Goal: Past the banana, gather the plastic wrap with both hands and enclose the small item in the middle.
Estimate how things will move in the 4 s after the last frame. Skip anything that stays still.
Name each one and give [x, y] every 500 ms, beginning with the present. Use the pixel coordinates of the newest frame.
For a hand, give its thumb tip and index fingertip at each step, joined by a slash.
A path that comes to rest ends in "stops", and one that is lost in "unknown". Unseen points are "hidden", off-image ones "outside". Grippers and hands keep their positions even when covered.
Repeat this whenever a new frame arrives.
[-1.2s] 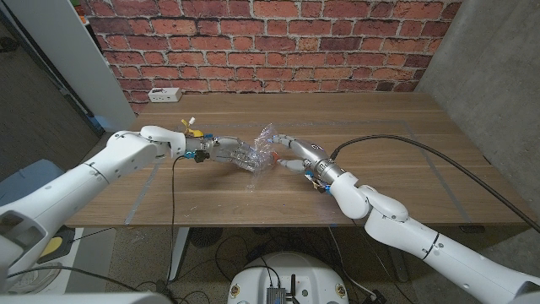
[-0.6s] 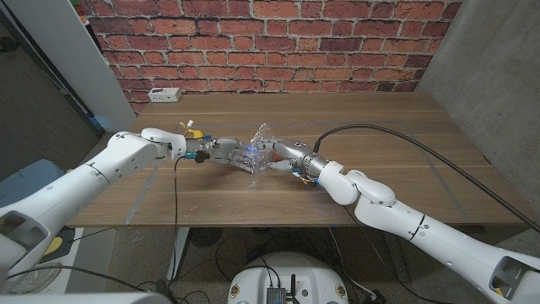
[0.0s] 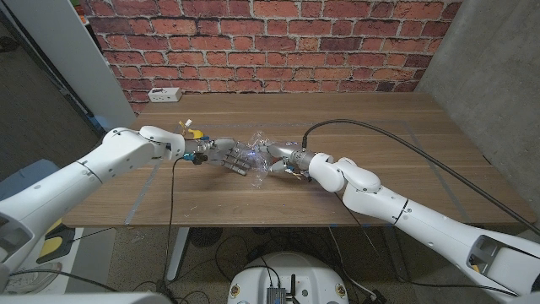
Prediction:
left robot hand: [240, 144]/[252, 155] [244, 148]/[237, 155] [234, 137]/[231, 134] [237, 130]/[232, 123] [241, 120]/[239, 109] [241, 118]/[240, 107] [240, 115]/[238, 105] stops
right robot hand: [269, 171]/[257, 151] [271, 175]/[256, 156] [271, 173]/[255, 158] [267, 171]/[255, 158] [258, 170]/[251, 160] [254, 168]/[251, 157] [258, 164]/[258, 145] [261, 145]/[263, 131] [267, 132]/[269, 120]

